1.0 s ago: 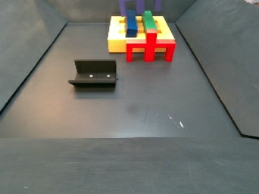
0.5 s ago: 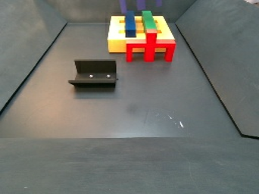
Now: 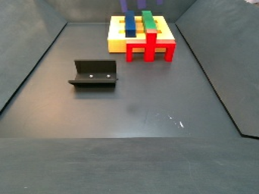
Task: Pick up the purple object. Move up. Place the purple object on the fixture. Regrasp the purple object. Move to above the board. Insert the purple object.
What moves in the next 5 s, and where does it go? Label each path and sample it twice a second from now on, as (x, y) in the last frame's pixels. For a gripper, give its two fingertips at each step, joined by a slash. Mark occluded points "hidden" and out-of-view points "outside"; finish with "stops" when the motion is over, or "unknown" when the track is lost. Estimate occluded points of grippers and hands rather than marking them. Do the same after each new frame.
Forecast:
purple three-legged piece: (141, 2) (142, 3) (142, 3) (140, 3) (137, 2) (134, 2) (139, 3) (139, 5) (139, 6) (139, 8) (139, 9)

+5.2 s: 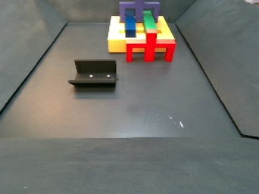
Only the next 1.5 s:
gripper: outside outside (132, 4)/(141, 3) (132, 5)/(142, 4)

